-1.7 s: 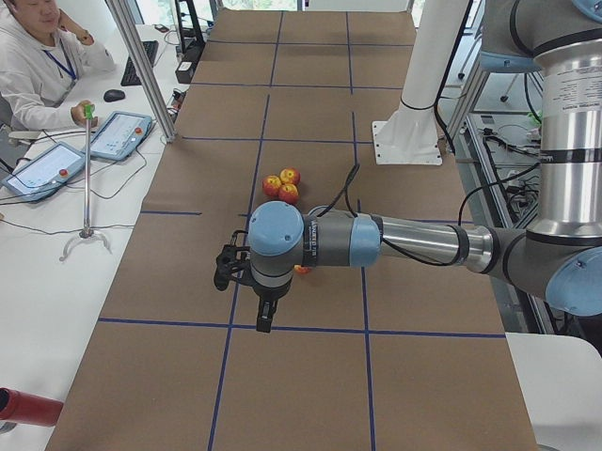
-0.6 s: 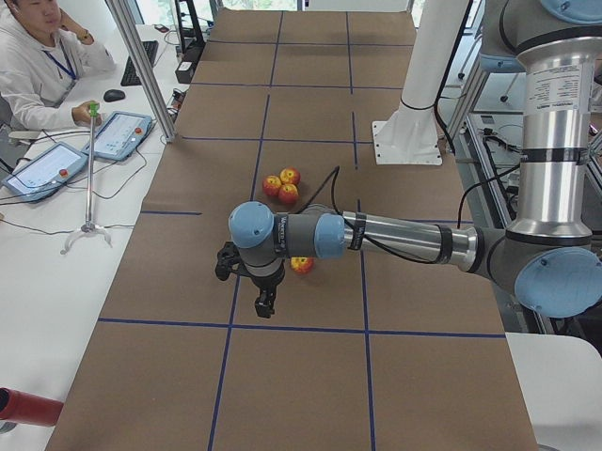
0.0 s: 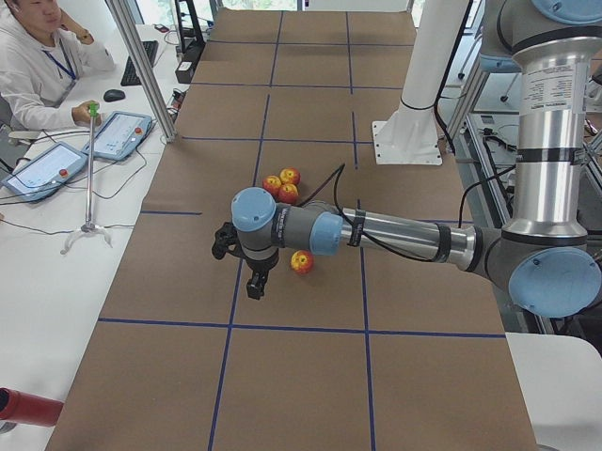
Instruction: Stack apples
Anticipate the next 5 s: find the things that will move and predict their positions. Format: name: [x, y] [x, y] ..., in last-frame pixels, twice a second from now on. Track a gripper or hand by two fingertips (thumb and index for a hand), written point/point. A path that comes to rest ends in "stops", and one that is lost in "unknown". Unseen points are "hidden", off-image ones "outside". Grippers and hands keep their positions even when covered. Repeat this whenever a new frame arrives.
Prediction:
red-yellow apple: [302, 262] [302, 262] [302, 262] [302, 262] [302, 261] [301, 257] [301, 253] [290, 207] [283, 173] stops
gripper: [254, 299]/[258, 291] [274, 269]/[277, 259] [286, 260]/[289, 249] [292, 268]/[296, 256] [295, 273]/[300, 259] [295, 269]/[300, 254] [294, 264]/[299, 250] [286, 216]/[289, 204] [281, 182]/[283, 172] stops

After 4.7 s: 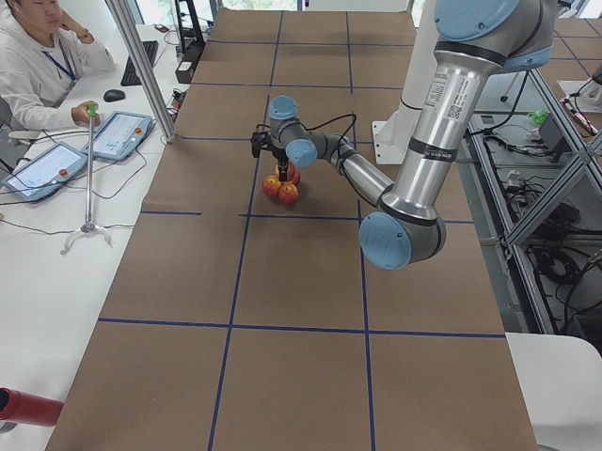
gripper: [283, 180]/[285, 170] [283, 182]/[285, 172] [282, 183]/[284, 173] [282, 183]/[284, 173] [281, 180]/[283, 170] [280, 177]/[281, 168] [262, 209]/[265, 200] [241, 246]/[245, 238] [238, 277]/[242, 268] [247, 303]/[251, 294] [256, 328]/[260, 320]
hand on the right: [62, 24]/[59, 11] [62, 24]/[59, 11] [62, 24]/[59, 11] [62, 24]/[59, 11] [62, 24]/[59, 11] [62, 24]/[59, 11] [61, 19]/[62, 7] [60, 12]/[65, 3] stops

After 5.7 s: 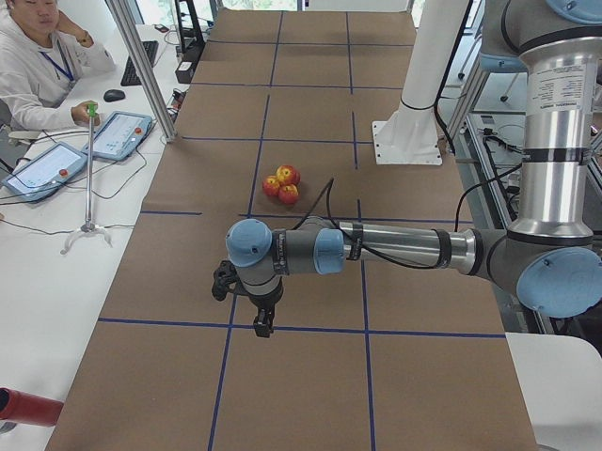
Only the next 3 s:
gripper: [262, 336]/[266, 329] [261, 331]/[265, 324] [260, 327]/[264, 319] [259, 323]/[263, 315] [256, 328]/[260, 321] [254, 332]/[257, 325] [251, 332]/[255, 324]

